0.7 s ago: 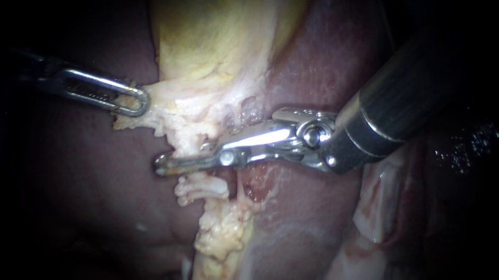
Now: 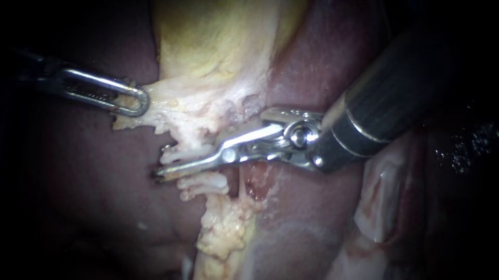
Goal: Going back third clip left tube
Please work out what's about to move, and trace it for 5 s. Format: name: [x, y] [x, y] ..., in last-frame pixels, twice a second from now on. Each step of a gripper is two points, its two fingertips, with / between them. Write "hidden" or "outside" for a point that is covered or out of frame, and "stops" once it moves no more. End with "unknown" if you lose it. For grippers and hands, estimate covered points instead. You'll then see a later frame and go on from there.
white surgical clip: [188, 155] [192, 157] [196, 159] [198, 159] [192, 159] [175, 166] [177, 163] [192, 155] [201, 154] [199, 156] [190, 153]
white surgical clip: [203, 181] [205, 182] [207, 183] [208, 184] [204, 187] [195, 193] [196, 191] [206, 185] [210, 183] [208, 184] [203, 186]
right gripper: [162, 149]/[155, 177] [179, 144]/[169, 174] [197, 139]/[183, 171] [214, 136]/[198, 170] [210, 140]/[196, 175] [187, 148]/[175, 183] [179, 150]/[167, 191] [187, 142]/[175, 189] [198, 134]/[186, 179] [198, 139]/[186, 181] [183, 147]/[172, 192]

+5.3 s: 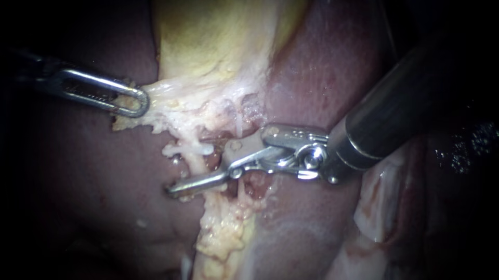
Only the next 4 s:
white surgical clip: [188, 150] [196, 156] [193, 154] [192, 155] [192, 155] [192, 155] [192, 155] [204, 154] [214, 154]
white surgical clip: [201, 185] [203, 183] [203, 184] [203, 184] [203, 184] [203, 184] [204, 184] [211, 184] [217, 184]
white surgical clip: [202, 194] [205, 194] [205, 194] [205, 194] [205, 194] [205, 194] [206, 194] [212, 194] [216, 194]
gallbladder with pale duct: [214, 78] [214, 78] [214, 78] [214, 78] [214, 78] [214, 78] [214, 78] [221, 78] [227, 78]
left gripper: [147, 105]/[143, 108] [147, 105]/[143, 108] [147, 105]/[143, 108] [147, 106]/[143, 109] [147, 106]/[143, 109] [147, 106]/[143, 109] [148, 106]/[144, 109] [162, 111]/[158, 114] [180, 113]/[176, 117]
right gripper: [178, 145]/[167, 191] [204, 149]/[200, 190] [207, 152]/[206, 192] [230, 144]/[234, 191] [257, 138]/[266, 189] [277, 134]/[287, 184] [285, 134]/[295, 184] stops

